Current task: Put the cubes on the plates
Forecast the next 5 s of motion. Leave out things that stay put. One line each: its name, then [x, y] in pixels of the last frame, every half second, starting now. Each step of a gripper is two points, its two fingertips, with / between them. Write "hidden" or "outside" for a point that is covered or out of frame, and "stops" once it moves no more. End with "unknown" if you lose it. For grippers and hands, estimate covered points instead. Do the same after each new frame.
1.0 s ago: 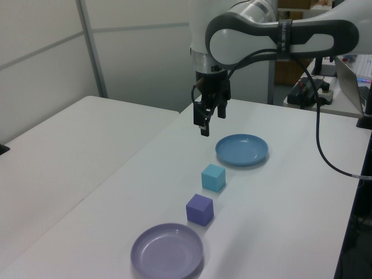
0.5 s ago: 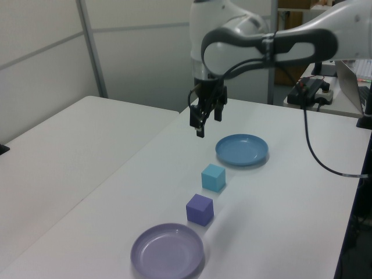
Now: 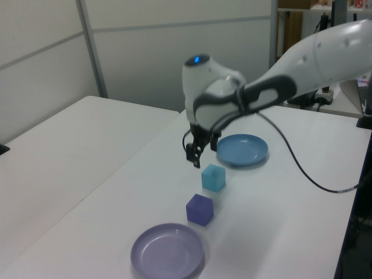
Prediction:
light blue cube: [213, 178] [213, 178] [217, 159] [245, 138] [247, 144] [244, 145] stops
purple cube: [200, 210] [200, 210] [200, 210] [200, 210] [200, 210] [200, 210] [200, 210] [200, 210] [200, 210] [197, 206] [181, 205]
gripper: [213, 151]/[198, 166] [219, 164]/[204, 181] [216, 168]/[206, 178] [251, 130]/[242, 139] [248, 137]/[238, 145] [242, 123]/[227, 134] [209, 164]/[197, 179] [205, 195]/[195, 214] [212, 195]/[201, 214] [207, 199]/[199, 211] [188, 200]/[180, 213]

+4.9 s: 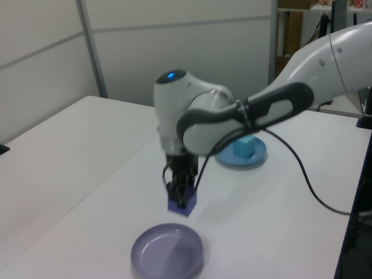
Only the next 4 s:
purple cube: [183, 201] [173, 231] [171, 234] stops
gripper: [191, 193]/[182, 206] [181, 222]/[171, 239] [177, 197]/[162, 220] [224, 120]/[205, 138] [232, 112]/[216, 126] [229, 115]/[212, 129] stops

